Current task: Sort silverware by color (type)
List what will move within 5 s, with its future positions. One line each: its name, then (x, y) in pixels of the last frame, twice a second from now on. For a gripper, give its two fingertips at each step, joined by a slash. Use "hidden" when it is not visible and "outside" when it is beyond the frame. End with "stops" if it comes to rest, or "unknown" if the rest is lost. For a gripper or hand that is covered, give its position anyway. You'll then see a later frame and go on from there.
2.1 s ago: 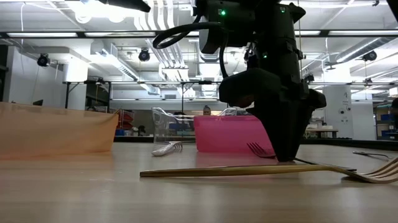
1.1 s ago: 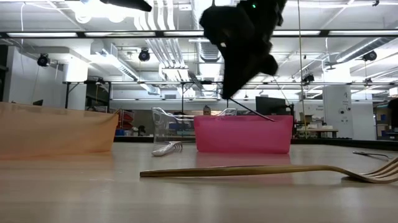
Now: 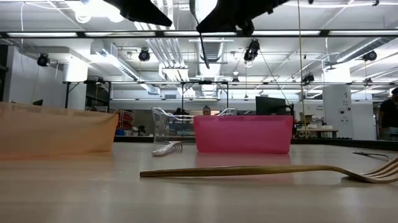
black fork: (200, 31) (207, 25) (208, 24) (208, 24) (206, 23) (195, 22) (192, 32) (204, 32) (207, 32) (208, 36) (210, 45)
robot's left gripper: (170, 25)/(170, 25) (190, 31)/(191, 31) (202, 39)/(206, 39) (208, 31)/(211, 31) (208, 32)/(208, 32) (190, 33)/(190, 33) (184, 48)/(184, 48) (202, 47)/(202, 47) (203, 45)/(203, 45) (202, 46)/(203, 44) (200, 36)/(204, 37)
robot's right gripper: (199, 31)/(199, 31) (208, 17)/(208, 17) (209, 17)/(209, 17) (209, 17)/(209, 17) (208, 17)/(210, 19) (213, 23)/(218, 29) (223, 4)/(223, 12) (221, 1)/(221, 8) (222, 7)/(222, 7) (224, 14)/(224, 14) (236, 39)/(236, 39)

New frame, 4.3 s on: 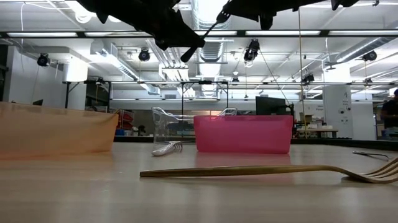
black fork: (208, 32) (210, 41) (211, 51) (213, 60) (213, 60) (211, 57) (209, 55) (208, 55) (202, 61) (195, 66) (195, 90)
robot's left gripper: (203, 45)/(203, 45) (197, 43)/(199, 45) (211, 39)/(216, 40) (215, 54)/(221, 57) (216, 55)/(220, 56) (218, 51)/(222, 52) (218, 52)/(221, 53) (219, 53)/(219, 53) (217, 56)/(217, 56) (202, 69)/(202, 69) (196, 96)/(196, 96)
robot's right gripper: (223, 9)/(223, 10) (233, 31)/(233, 31) (230, 42)/(231, 42) (231, 41)/(231, 41) (231, 41)/(231, 41) (229, 38)/(230, 38) (228, 36)/(228, 36) (227, 36)/(228, 37) (228, 26)/(235, 32) (240, 22)/(248, 27) (245, 50)/(250, 50)

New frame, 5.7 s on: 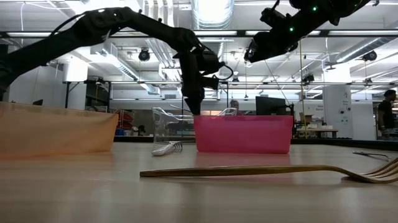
black fork: (196, 112) (198, 121) (198, 122) (198, 129) (199, 135) (199, 139) stops
robot's left gripper: (197, 118)/(197, 118) (201, 126)/(201, 126) (203, 131)/(203, 131) (204, 135)/(204, 135) (201, 140)/(201, 140) (201, 140)/(201, 140) (200, 123)/(200, 123) (193, 96)/(193, 96) (182, 60)/(182, 60) (176, 44)/(176, 44) (171, 12)/(171, 12)
robot's right gripper: (250, 61)/(255, 59) (250, 61)/(255, 59) (250, 61)/(255, 60) (251, 62)/(256, 61) (251, 62)/(256, 60) (251, 62)/(256, 60) (250, 61)/(255, 61) (244, 62)/(248, 67) (252, 60)/(257, 70) (255, 42)/(260, 56) (298, 46)/(295, 60)

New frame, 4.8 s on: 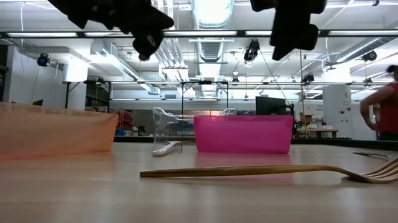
gold fork: (275, 170) (275, 170) (275, 170) (275, 170) (275, 170) (275, 170) (275, 170) (275, 170) (275, 170) (277, 169) (239, 114)
robot's left gripper: (171, 25)/(171, 25) outside outside (228, 79)/(228, 79) (274, 129)/(274, 129) (306, 172)/(307, 172) (299, 143)/(310, 153) (294, 161)/(308, 171) (289, 170)/(300, 178) (291, 174)/(295, 176) (287, 165)/(287, 165)
robot's right gripper: (275, 46)/(276, 58) (346, 51)/(331, 65) outside outside outside outside/(394, 38) outside/(395, 39) outside/(394, 39) outside/(381, 39) outside/(378, 39) outside/(372, 38)

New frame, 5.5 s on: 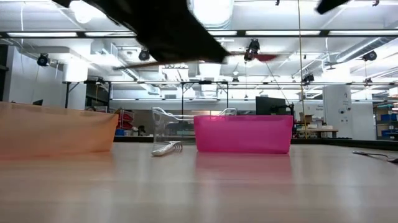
gold fork: (200, 58) (141, 41) (115, 43) (103, 61) (90, 79) (83, 90) (77, 97) (74, 101) (72, 104) (72, 100) (71, 100)
robot's left gripper: (226, 61)/(226, 60) (156, 41)/(156, 40) (131, 43)/(131, 43) (109, 71)/(109, 70) (106, 82)/(106, 82) (102, 94)/(102, 93) (93, 97)/(93, 96) (85, 106)/(85, 106) (85, 105)/(85, 105) (84, 101)/(84, 101) (87, 96)/(87, 96)
robot's right gripper: (332, 4)/(320, 14) (270, 16)/(267, 17) (222, 3)/(220, 5) (216, 30)/(216, 32) (226, 46)/(225, 46) (237, 37)/(237, 39) stops

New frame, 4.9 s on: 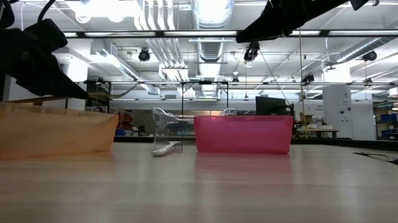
gold fork: (72, 97) (66, 112) (65, 121) (62, 125) stops
robot's left gripper: (87, 96)/(87, 95) (78, 109)/(78, 109) (74, 113)/(74, 113) (75, 111)/(75, 110) (84, 84)/(84, 83) (112, 38)/(111, 37) (136, 32)/(136, 33) (140, 38)/(140, 38) (139, 38)/(139, 38) (140, 37)/(140, 37) (141, 35)/(141, 35)
robot's right gripper: (237, 40)/(236, 41) (237, 40)/(236, 41) (237, 40)/(236, 41) (237, 40)/(236, 41) (236, 38)/(236, 40) (240, 48)/(245, 53) (276, 77)/(281, 82) (333, 106)/(342, 108) (366, 138)/(379, 138) (372, 156)/(386, 157) (373, 159)/(384, 159)

